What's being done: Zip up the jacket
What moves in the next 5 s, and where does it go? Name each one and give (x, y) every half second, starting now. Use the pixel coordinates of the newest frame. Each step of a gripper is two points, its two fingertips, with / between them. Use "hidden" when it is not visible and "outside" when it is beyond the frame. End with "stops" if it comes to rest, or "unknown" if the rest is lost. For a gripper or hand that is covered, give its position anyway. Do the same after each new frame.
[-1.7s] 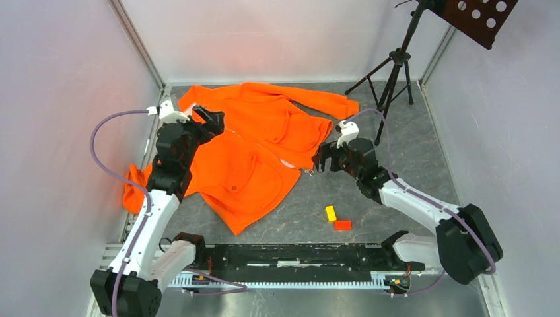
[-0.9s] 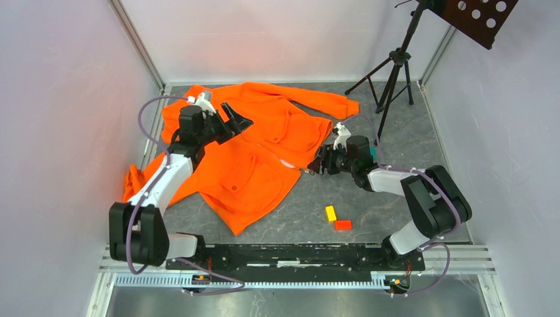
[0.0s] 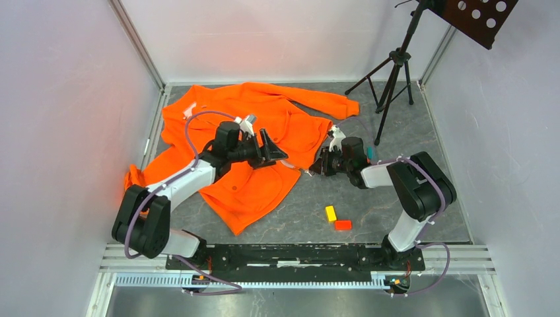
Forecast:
robot's left gripper: (276, 162)/(286, 156) (287, 167)/(291, 162) (296, 164)/(298, 157) (297, 161)/(298, 156) (298, 159)/(298, 158) (298, 159)/(298, 158) (298, 161)/(298, 161) (298, 159)/(298, 159) (287, 170)/(294, 163) (287, 182)/(293, 176) (286, 179)/(291, 172)
robot's right gripper: (311, 168)/(313, 167) (310, 166)/(310, 166) (307, 162)/(307, 162) (307, 163)/(307, 163) (305, 164)/(307, 164) (301, 167)/(304, 166) (302, 164)/(303, 163) (302, 162)/(302, 162) (304, 162)/(304, 162) (309, 166)/(309, 166) (312, 164)/(312, 164)

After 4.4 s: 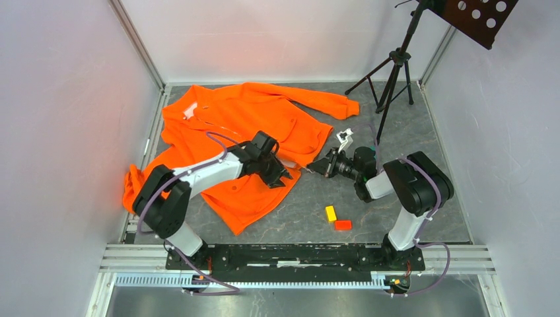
robot's left gripper: (285, 184)/(291, 178) (288, 179)/(292, 173) (287, 179)/(292, 171) (287, 178)/(291, 171) (288, 175)/(288, 175) (288, 170)/(288, 170) (291, 164)/(291, 164) (290, 159)/(290, 159) (287, 155)/(287, 155) (283, 145)/(283, 145) (283, 142)/(283, 142)
robot's right gripper: (308, 165)/(308, 165) (312, 165)/(312, 165) (312, 164)/(312, 164) (311, 164)/(311, 164) (311, 164)/(311, 164) (306, 164)/(306, 164) (306, 174)/(306, 174) (305, 166)/(305, 166) (303, 155)/(303, 155) (299, 145)/(299, 145) (295, 143)/(295, 143)

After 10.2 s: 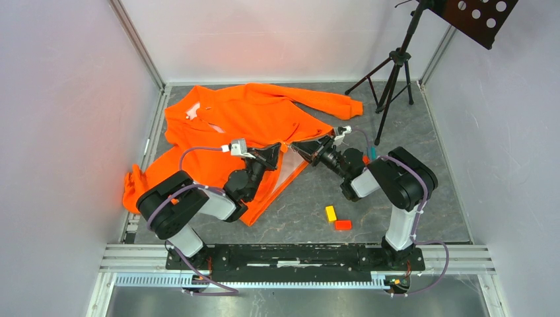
robot's left gripper: (279, 142)/(279, 142) (280, 143)/(280, 143) (282, 143)/(282, 143) (282, 143)/(282, 143) (279, 153)/(284, 151) (284, 153)/(287, 151) (285, 152)/(288, 149) (291, 148)/(291, 148) (294, 148)/(294, 148) (296, 150)/(296, 150) (306, 167)/(306, 167)
robot's right gripper: (292, 144)/(292, 144) (291, 144)/(291, 144) (289, 144)/(289, 144) (288, 142)/(288, 142) (288, 142)/(288, 142) (288, 142)/(288, 142) (287, 142)/(287, 142) (289, 140)/(289, 140) (290, 139)/(290, 139) (291, 141)/(291, 141) (302, 156)/(303, 158)

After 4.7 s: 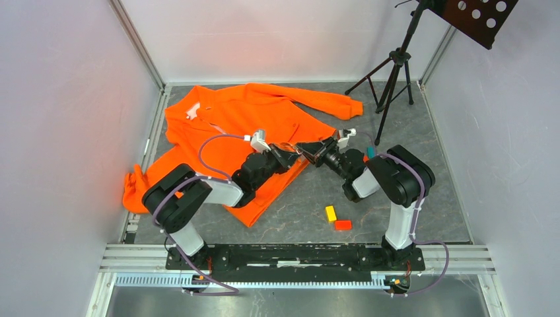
robot's left gripper: (300, 154)/(300, 154) (308, 175)/(308, 175) (307, 179)/(311, 176) (306, 179)/(314, 177) (299, 170)/(310, 173) (301, 164)/(311, 167) (302, 164)/(309, 165) (302, 168)/(306, 168) (300, 170)/(308, 169) stops
robot's right gripper: (296, 144)/(296, 145) (308, 164)/(309, 168) (312, 169)/(313, 173) (318, 168)/(321, 170) (316, 171)/(321, 171) (314, 174)/(317, 175) (314, 171)/(315, 172) (313, 173)/(313, 173) (309, 172)/(310, 172) (303, 171)/(304, 171) (310, 172)/(311, 172)

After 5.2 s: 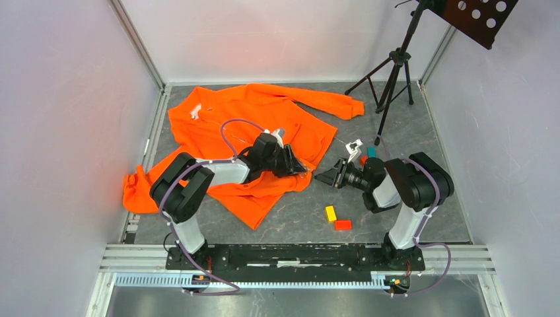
robot's left gripper: (298, 173)/(304, 171) (303, 175)/(306, 175) (302, 177)/(306, 176) (304, 176)/(304, 176) (304, 176)/(304, 176) (299, 172)/(299, 172) (280, 167)/(280, 167) (250, 139)/(250, 139) (209, 117)/(209, 117) (191, 105)/(191, 105) (187, 104)/(189, 105)

